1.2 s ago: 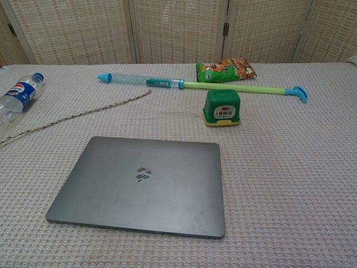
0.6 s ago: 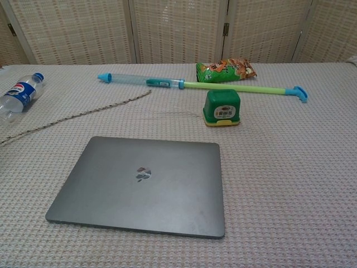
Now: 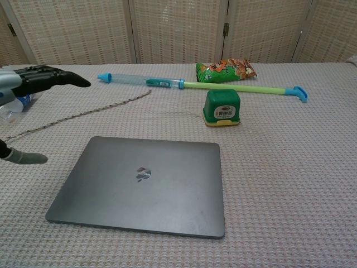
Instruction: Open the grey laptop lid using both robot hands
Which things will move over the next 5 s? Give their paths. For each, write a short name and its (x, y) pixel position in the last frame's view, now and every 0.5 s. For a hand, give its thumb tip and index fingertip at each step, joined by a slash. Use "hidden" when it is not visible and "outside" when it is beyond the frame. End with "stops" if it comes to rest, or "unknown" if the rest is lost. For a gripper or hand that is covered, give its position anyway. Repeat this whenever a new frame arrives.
grey laptop: (143, 188) (143, 188) (143, 188) (143, 188) (144, 184) (147, 174) (150, 161) (153, 148) stops
left robot hand: (47, 160)/(90, 85) (115, 215)/(175, 146) (134, 233)/(189, 166) (134, 234)/(184, 170) (134, 230)/(179, 172) (138, 209)/(176, 164) (142, 174)/(173, 130) (147, 126)/(168, 75) (152, 122)/(174, 73) (155, 119)/(177, 70) (155, 113)/(178, 64)
right robot hand: outside outside outside outside outside outside outside (356, 187)/(340, 130) (324, 228)/(264, 180) (244, 210)/(199, 175) (228, 218)/(186, 188)

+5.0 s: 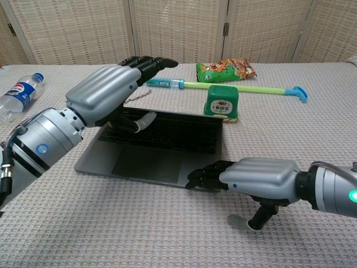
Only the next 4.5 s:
grey laptop: (154, 149) (156, 133) (157, 120) (157, 115) (157, 110) (157, 105) stops
left robot hand: (155, 113)/(178, 64) (156, 84)/(176, 38) (159, 62)/(178, 18) (163, 54)/(180, 14) (167, 49)/(182, 13) (154, 43)/(165, 8) (129, 42)/(136, 10) (109, 43)/(118, 8) (56, 58)/(68, 17) outside
right robot hand: (228, 218)/(186, 188) (222, 218)/(180, 188) (218, 215)/(177, 185) (217, 214)/(177, 185) (216, 213)/(176, 184) (215, 212)/(175, 183) (214, 211)/(175, 182) (219, 204)/(179, 172) (264, 171)/(222, 134) outside

